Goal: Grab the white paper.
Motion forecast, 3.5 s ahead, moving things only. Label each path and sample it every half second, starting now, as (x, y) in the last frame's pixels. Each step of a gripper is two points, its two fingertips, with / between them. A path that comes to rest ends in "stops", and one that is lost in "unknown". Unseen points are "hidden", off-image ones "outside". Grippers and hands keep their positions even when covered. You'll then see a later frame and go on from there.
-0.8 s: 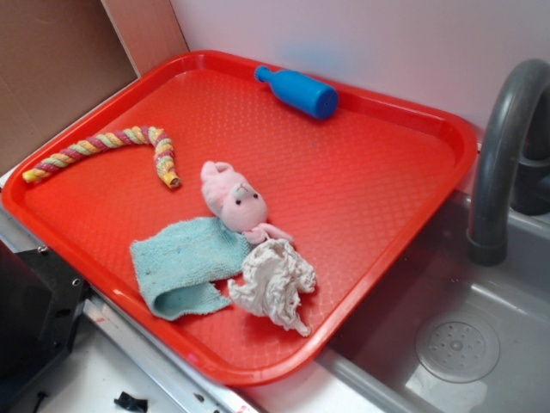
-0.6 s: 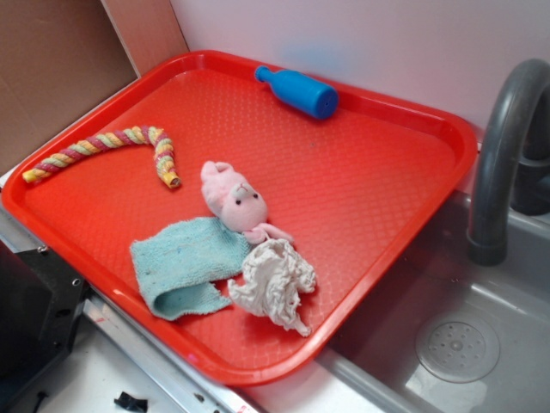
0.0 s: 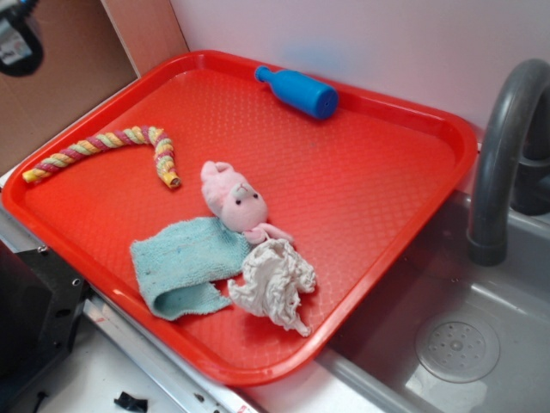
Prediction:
crumpled white paper: (273, 284) (273, 284) (273, 284) (273, 284) (276, 281) (280, 278) (249, 223) (158, 100)
black robot gripper: (22, 69)/(53, 0) (120, 149)/(163, 76) (167, 234)/(216, 163) (214, 319)/(269, 249) (240, 322)/(282, 267) (260, 305)/(284, 268) (231, 252)/(251, 215) (151, 135)/(165, 94)

